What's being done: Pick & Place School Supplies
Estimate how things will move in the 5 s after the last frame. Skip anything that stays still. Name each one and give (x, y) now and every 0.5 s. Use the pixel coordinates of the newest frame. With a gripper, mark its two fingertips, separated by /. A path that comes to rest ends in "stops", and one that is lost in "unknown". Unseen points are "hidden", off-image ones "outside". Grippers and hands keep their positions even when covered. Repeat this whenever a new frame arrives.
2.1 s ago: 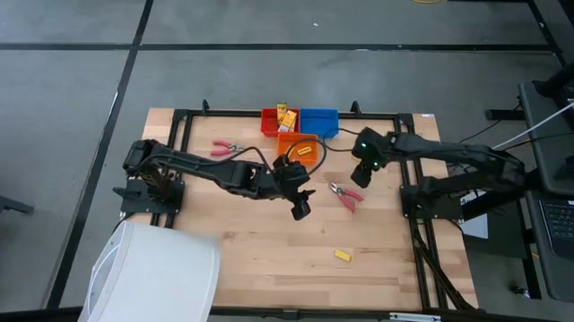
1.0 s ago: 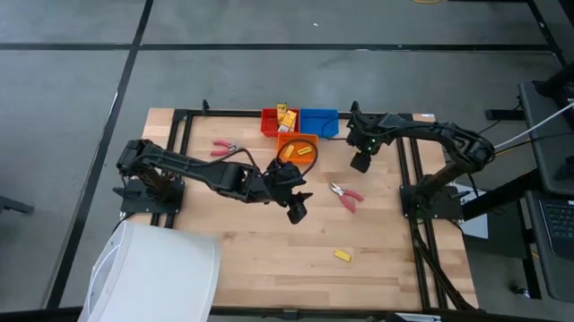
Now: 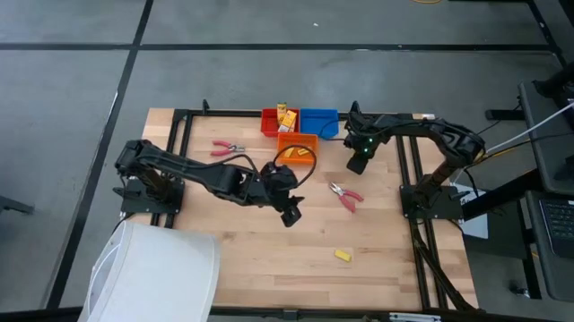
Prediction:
yellow eraser: hidden hidden hidden hidden (309, 191) (306, 190) hidden hidden hidden (288, 149) (288, 149)
robot's left gripper: (297, 187)/(303, 197) (282, 185)/(287, 197) (305, 183)/(304, 197) (312, 186)/(310, 202) (310, 188)/(310, 193) (300, 182)/(300, 184) (299, 155)/(299, 157) (292, 141)/(294, 143) (294, 144)/(300, 151) (287, 183)/(291, 194) (281, 191)/(285, 202)
robot's right gripper: (356, 166)/(357, 164) (336, 185)/(336, 183) (324, 201)/(323, 200) (315, 198)/(315, 197) (312, 196)/(312, 195) (306, 187)/(305, 183) (319, 193)/(319, 187) (333, 192)/(335, 186) (343, 203)/(346, 196) (357, 253)/(360, 245) (344, 266)/(348, 255)

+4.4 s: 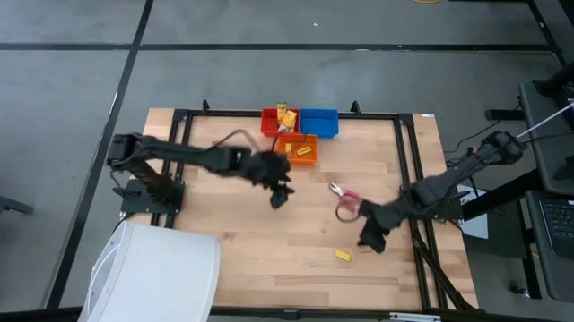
yellow eraser: (343, 256) hidden hidden hidden hidden (317, 214) (311, 209) (305, 204) (299, 199) stops
robot's left gripper: (291, 181)/(294, 191) (282, 191)/(286, 202) (279, 195)/(283, 206) (278, 192)/(281, 204) (270, 186)/(273, 196) (276, 189)/(278, 198) (294, 188)/(291, 202) (300, 192)/(296, 206) (300, 190)/(296, 204) (296, 195)/(295, 197) (293, 196)/(293, 198)
robot's right gripper: (358, 245)/(360, 238) (349, 265)/(353, 255) (341, 259)/(345, 249) (342, 259)/(347, 250) (342, 252)/(344, 249) (316, 217)/(318, 214) (309, 215)/(310, 212) (304, 206)/(305, 204) (298, 202)/(299, 200) stops

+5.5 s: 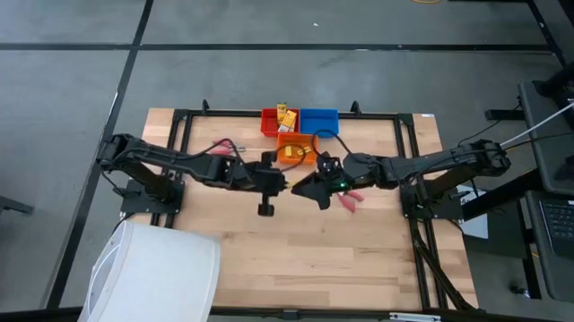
yellow eraser: (290, 185) (300, 148) (298, 149) (302, 153) (306, 157) stops
pink-handled pliers: (346, 196) (346, 196) (346, 196) (346, 196) (346, 196) (338, 195) (330, 194) (322, 191) (316, 181) (311, 171) (307, 163)
robot's left gripper: (290, 185)/(290, 185) (295, 155)/(295, 155) (294, 155)/(294, 155) (295, 142)/(297, 147) (297, 173)/(297, 181) (288, 177)/(290, 192) (285, 181)/(288, 195) (270, 191)/(273, 203) (302, 168)/(303, 181) (305, 157)/(307, 168) (305, 154)/(307, 166)
robot's right gripper: (291, 191)/(292, 188) (296, 192)/(299, 189) (318, 212)/(321, 208) (336, 216)/(341, 213) (354, 218)/(360, 213) (350, 213)/(358, 205) (348, 212)/(354, 206) (322, 207)/(323, 205) (323, 190)/(323, 188) (314, 187)/(314, 186) (307, 180)/(307, 179)

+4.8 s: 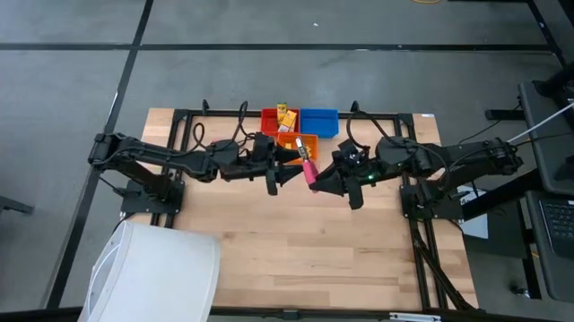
pink-handled pliers: (308, 165) (305, 159) (302, 154) (296, 157) (295, 147) (308, 124) (318, 113) (321, 116) (323, 120) stops
robot's left gripper: (305, 155)/(307, 167) (306, 157)/(307, 169) (306, 156)/(307, 168) (306, 154)/(307, 161) (303, 148)/(303, 149) (308, 125)/(309, 126) (321, 113)/(322, 114) (315, 115)/(318, 116) (319, 114)/(324, 117) (273, 126)/(277, 131) (230, 151)/(239, 156)
robot's right gripper: (308, 184)/(308, 183) (306, 176)/(306, 175) (303, 174)/(303, 173) (296, 179)/(296, 178) (301, 168)/(302, 163) (327, 168)/(331, 163) (336, 170)/(340, 166) (339, 173)/(344, 169) (340, 175)/(345, 171) (341, 179)/(345, 173) (339, 180)/(343, 174)

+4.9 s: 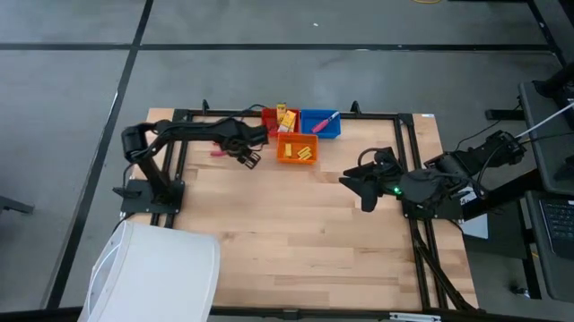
pink-handled pliers: (226, 148) (226, 148) (226, 148) hidden (256, 171) (277, 170) (291, 172) (293, 176) (293, 179) (291, 180) (297, 174)
robot's left gripper: (233, 149)/(241, 155) (224, 152)/(236, 157) (219, 150)/(230, 156) (224, 158)/(233, 163) (239, 171)/(241, 172) (288, 168)/(289, 168) (296, 172)/(296, 172) (297, 177)/(296, 177) (297, 177)/(296, 177) (297, 176)/(295, 178) (285, 183)/(282, 189)
robot's right gripper: (339, 179)/(344, 173) (340, 182)/(343, 175) (340, 181)/(344, 175) (340, 180)/(344, 175) (340, 181)/(344, 175) (337, 178)/(340, 171) (315, 175)/(319, 166) (300, 169)/(304, 158) (291, 165)/(294, 158) (293, 160)/(294, 157) (299, 157)/(301, 155)

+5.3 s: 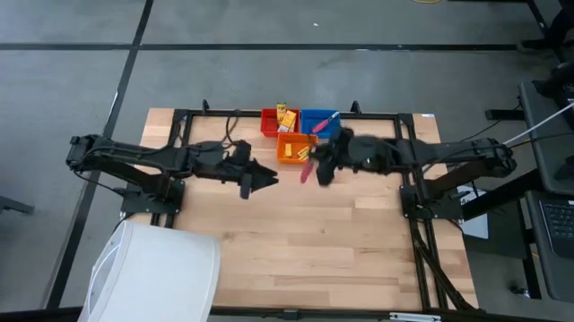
pink-handled pliers: (309, 165) hidden (329, 128) hidden hidden hidden hidden hidden hidden hidden (323, 124)
robot's left gripper: (278, 173)/(279, 179) (270, 168)/(274, 173) (271, 170)/(275, 175) (270, 173)/(274, 177) (268, 178)/(272, 182) (267, 180)/(271, 184) (267, 181)/(271, 184) (267, 181)/(271, 184) (267, 180)/(271, 183) (267, 181)/(271, 185) (265, 183)/(268, 187)
robot's right gripper: (308, 150)/(310, 148) (324, 116)/(326, 115) (322, 113)/(324, 112) (322, 106)/(324, 104) (312, 114)/(314, 112) (312, 110)/(313, 108) (316, 117)/(317, 115) (312, 125)/(319, 116) (321, 110)/(329, 102) (341, 116)/(347, 112) (354, 124)/(354, 124)

